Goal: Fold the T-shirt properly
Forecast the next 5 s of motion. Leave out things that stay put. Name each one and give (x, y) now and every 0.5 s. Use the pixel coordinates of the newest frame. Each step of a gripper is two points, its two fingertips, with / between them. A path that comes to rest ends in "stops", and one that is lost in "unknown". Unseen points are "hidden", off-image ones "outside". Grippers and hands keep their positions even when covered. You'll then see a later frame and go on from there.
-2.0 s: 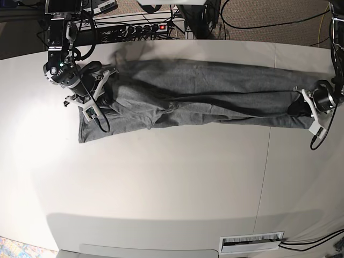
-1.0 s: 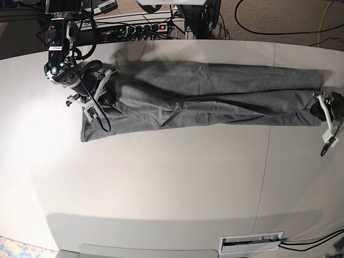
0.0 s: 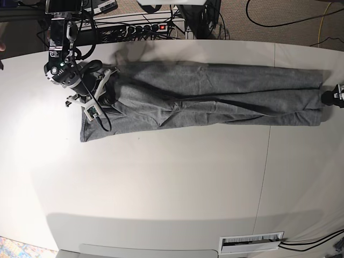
grey T-shirt: (196, 99) (196, 99) (193, 99) (184, 100) (170, 101) (164, 101) (163, 102) (164, 102) (169, 105) (191, 108) (190, 108)
robot's left gripper: (328, 104)/(322, 104) (315, 103)/(310, 104) (306, 96)/(305, 96) (282, 118)/(280, 117) (222, 123)/(221, 121) (208, 113)/(206, 111) (207, 103)/(203, 96) (228, 120)/(227, 120) (240, 117)/(240, 117) (269, 120)/(268, 119) (269, 120)/(269, 120)
robot's right gripper: (107, 96)/(107, 97) (107, 96)/(107, 96) (106, 97)/(106, 97) (106, 97)/(106, 97) (106, 97)/(106, 97) (106, 97)/(106, 97) (105, 101)/(105, 101) (105, 102)/(104, 102) (107, 103)/(106, 103) (127, 113)/(127, 113) (109, 127)/(98, 130)

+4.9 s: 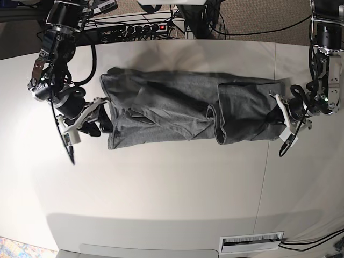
grey T-shirt: (190, 108) (190, 108) (191, 108) (192, 108) (193, 108) (193, 108) (192, 108) (193, 108) (193, 110) (198, 113) (217, 121)
robot's right gripper: (110, 123)/(99, 127) (103, 122)/(92, 124) (115, 119)/(107, 119) (130, 114)/(124, 114) (145, 109)/(138, 110) (118, 111)/(111, 111) (131, 106)/(125, 105) (141, 111)/(136, 111) (144, 119)/(139, 119) (142, 124)/(141, 124) (195, 137)/(195, 138)

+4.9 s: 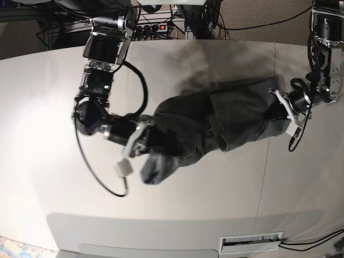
grey T-shirt: (214, 123) (228, 114) (232, 112) (229, 112) (229, 112) (230, 112) stops
robot's left gripper: (267, 116)/(266, 116) (261, 112)/(260, 112) (250, 109)/(250, 109) (245, 109)/(244, 109) (244, 109)/(244, 109) (244, 109)/(244, 109) (244, 109)/(244, 108) (261, 115)/(261, 115) (264, 99)/(263, 98) (243, 81)/(238, 77) (230, 88)/(218, 80)
robot's right gripper: (176, 143)/(175, 144) (224, 124)/(223, 125) (233, 129)/(231, 130) (232, 125)/(231, 126) (242, 116)/(241, 117) (240, 118)/(239, 120) (251, 127)/(247, 134) (226, 142)/(221, 149) (200, 131)/(196, 138) stops

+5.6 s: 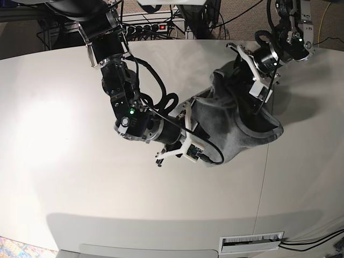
grey T-shirt: (232, 113) (233, 115) (232, 117) (232, 117) (233, 114) (233, 113) (233, 113) (233, 113) (238, 112) (248, 112) (252, 113)
robot's left gripper: (230, 84)/(225, 81) (243, 86)/(242, 85) (271, 99)/(270, 99) (260, 85)/(260, 84) (274, 82)/(262, 74) (245, 92)/(244, 91) (236, 85)/(236, 85) (235, 77)/(235, 76) (260, 88)/(260, 87) (282, 119)/(282, 119) (295, 139)/(295, 138)
robot's right gripper: (199, 133)/(194, 140) (199, 133)/(195, 140) (199, 133)/(195, 140) (196, 134)/(192, 141) (195, 138)/(191, 146) (202, 158)/(202, 159) (210, 169)/(210, 169) (203, 161)/(203, 162) (194, 137)/(193, 137) (202, 110)/(201, 110) (199, 120)/(199, 120)

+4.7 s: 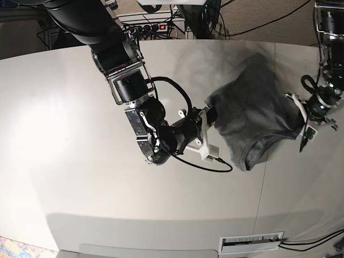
grey T-shirt: (253, 112) (251, 114) (250, 117) (240, 105) (267, 131) (267, 132) (267, 132) (267, 132) (268, 135) (278, 148) (283, 154)
robot's left gripper: (295, 131)/(295, 131) (280, 142)/(280, 142) (240, 116)/(240, 116) (232, 91)/(232, 91) (266, 117)/(266, 117) (252, 126)/(252, 126) (227, 112)/(227, 112) (232, 114)/(232, 114) (238, 114)/(237, 114) (247, 131)/(247, 131) (259, 138)/(258, 138)
robot's right gripper: (207, 109)/(207, 109) (194, 142)/(194, 142) (183, 155)/(182, 155) (182, 155)/(182, 156) (183, 154)/(182, 154) (183, 153)/(183, 153) (190, 152)/(190, 153) (159, 160)/(159, 161) (143, 142)/(143, 142) (124, 125)/(124, 125) (128, 113)/(128, 114)

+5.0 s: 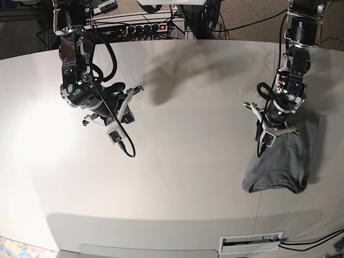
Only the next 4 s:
robot's left gripper: (259, 138)/(258, 138) (238, 132)/(238, 132) (229, 106)/(229, 105) (271, 62)/(270, 62) (264, 10)/(264, 10) outside outside outside outside
robot's right gripper: (128, 113)/(128, 114) (131, 99)/(131, 99) (132, 82)/(132, 83) (122, 48)/(122, 48) (114, 0)/(114, 0) outside outside outside (143, 2)/(142, 2)

